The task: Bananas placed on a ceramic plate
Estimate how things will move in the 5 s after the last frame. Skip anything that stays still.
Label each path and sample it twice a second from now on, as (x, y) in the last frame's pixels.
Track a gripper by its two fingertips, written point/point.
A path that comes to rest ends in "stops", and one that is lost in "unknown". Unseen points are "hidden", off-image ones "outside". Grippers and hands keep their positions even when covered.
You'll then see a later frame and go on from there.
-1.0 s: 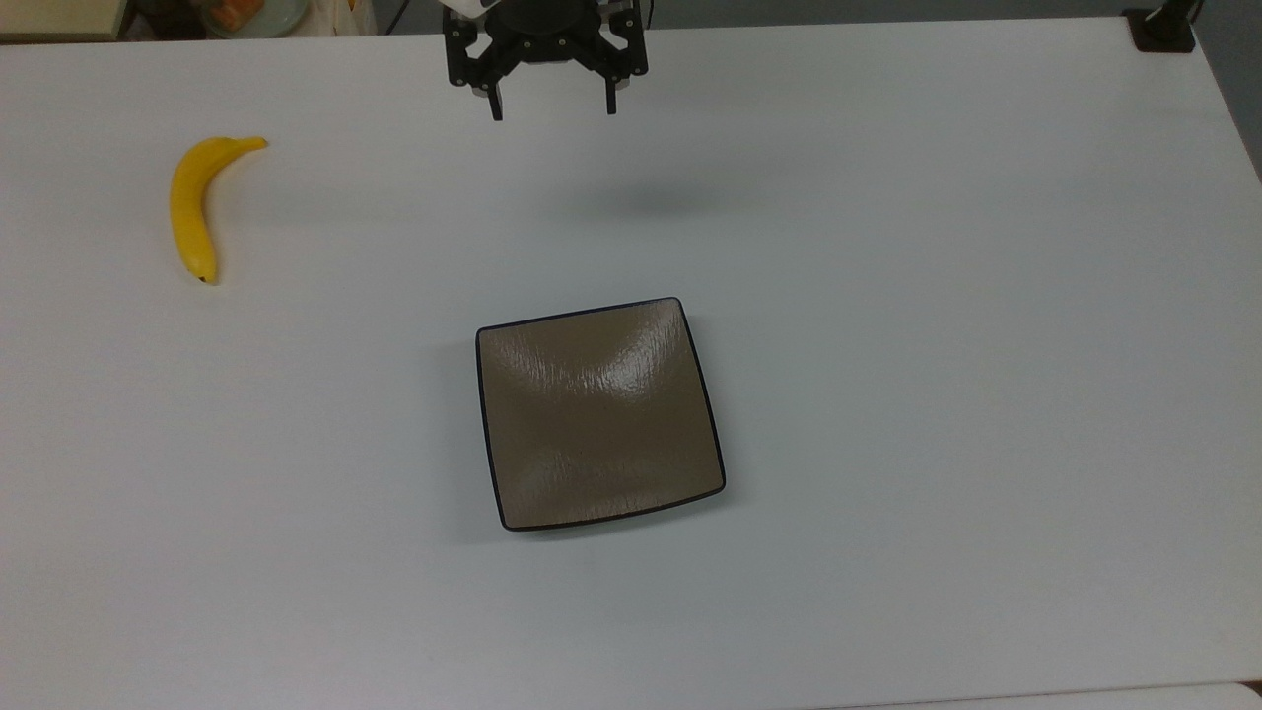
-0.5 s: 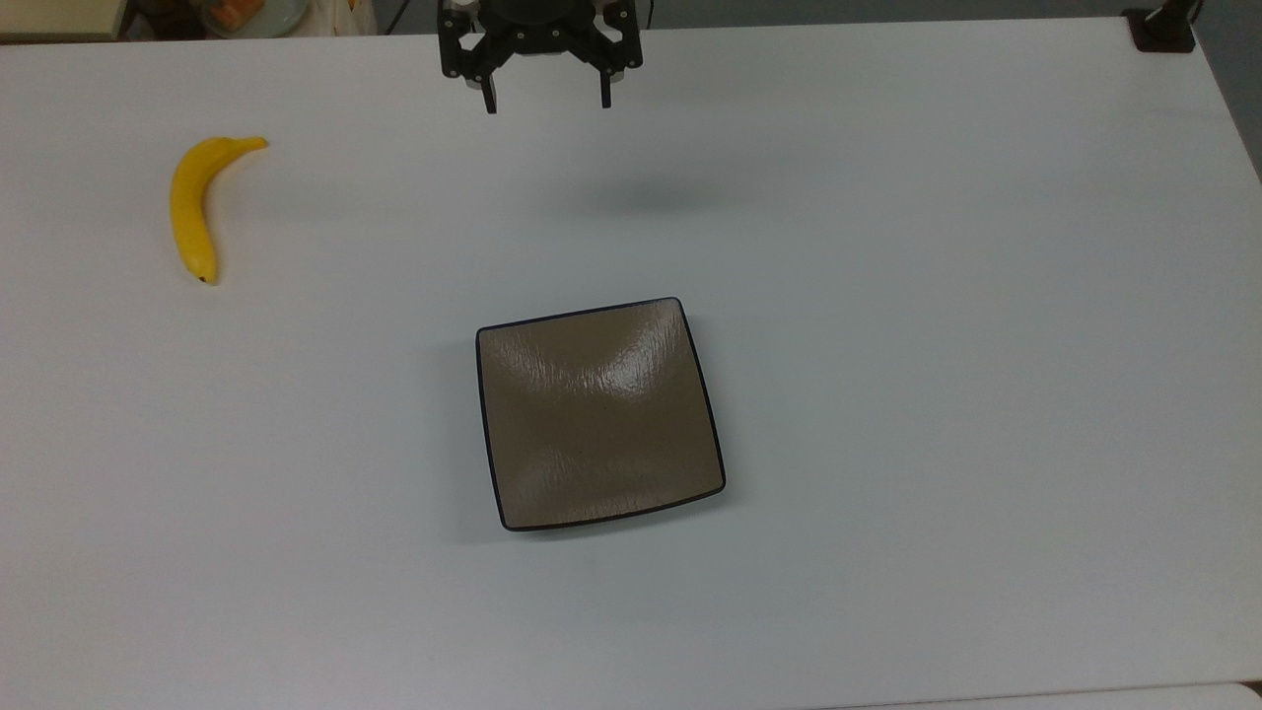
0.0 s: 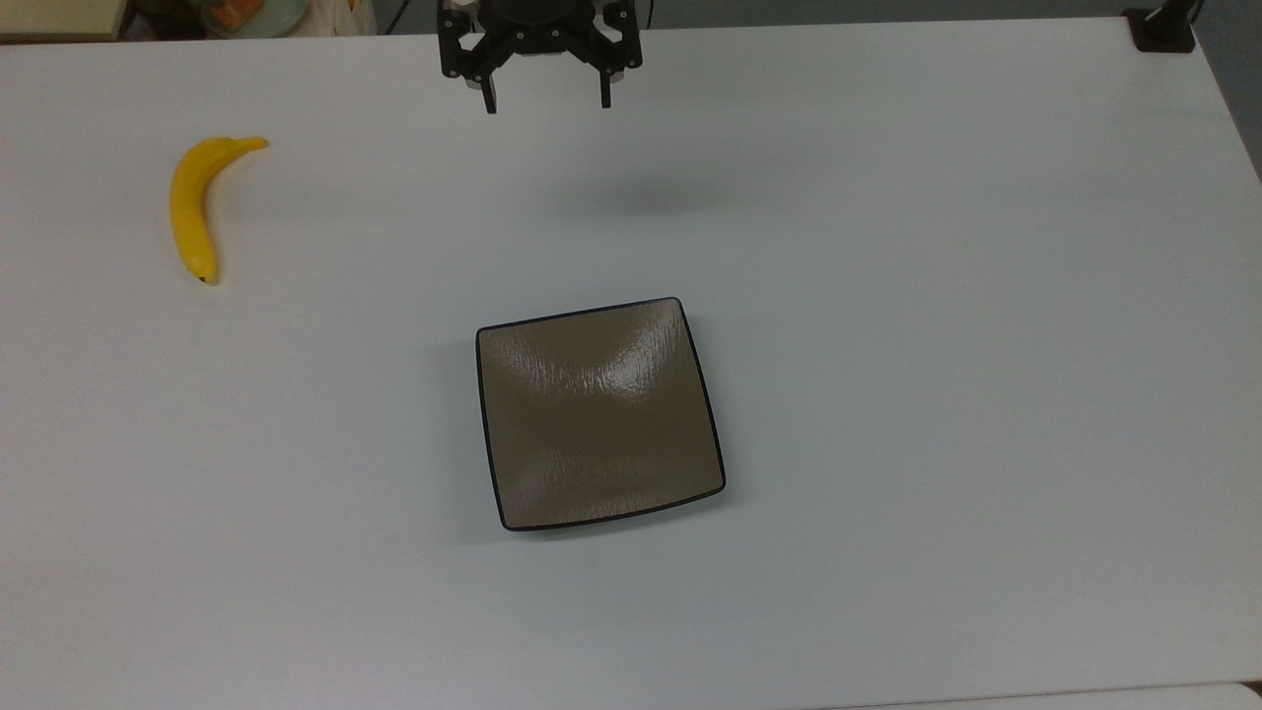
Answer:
gripper: (496, 105)/(600, 99) (496, 105)/(600, 99) (496, 105)/(600, 99) (483, 102)/(587, 98) (465, 96)/(570, 94) (403, 111)/(506, 118) (295, 122)/(394, 133) (209, 126)/(306, 138) (154, 149)/(246, 158) (142, 173)/(228, 178) (157, 205)/(224, 208)

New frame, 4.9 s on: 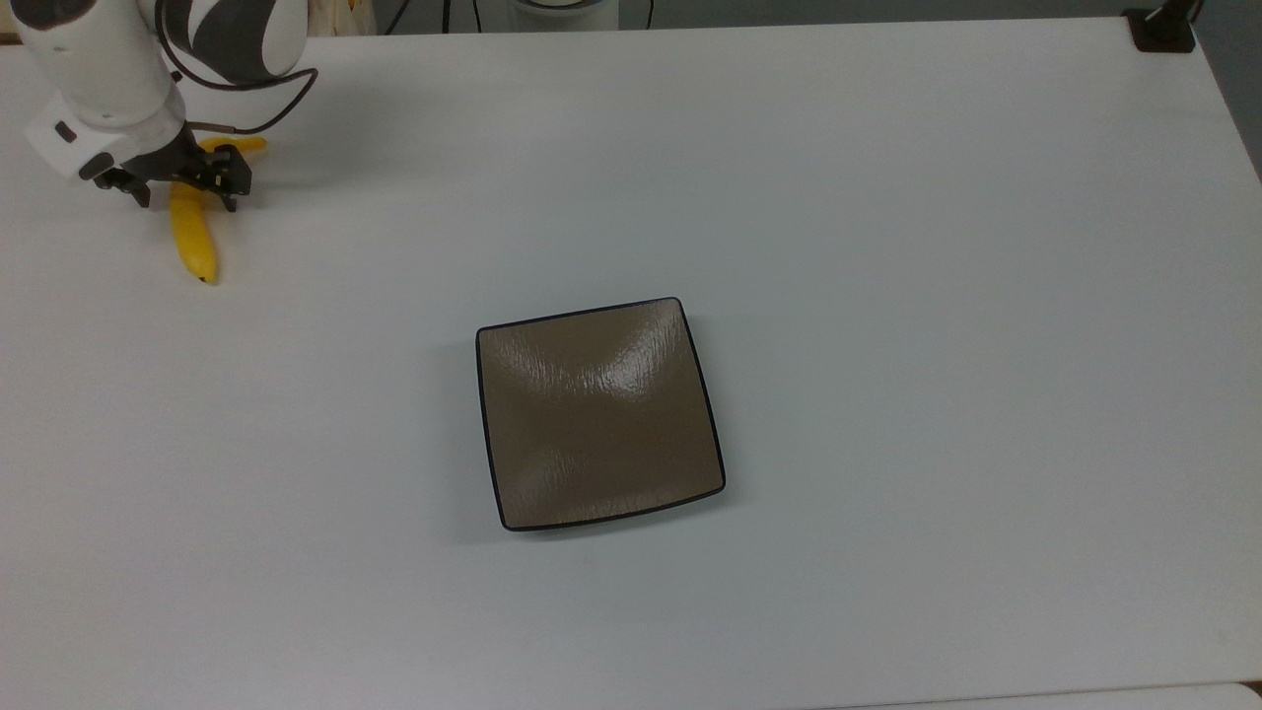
yellow banana: (201, 199) (188, 201) (204, 215) (241, 237) (360, 287) (470, 323) (554, 391) (572, 413) stops
gripper: (150, 202)/(230, 206) (165, 206)/(193, 207) (169, 215)/(197, 215) (220, 248)/(249, 248) (338, 294)/(367, 296) (458, 320)/(488, 322) (520, 372)/(566, 379) (501, 370)/(587, 383) (505, 297)/(599, 301) (473, 154)/(572, 146) (432, 53)/(537, 42)

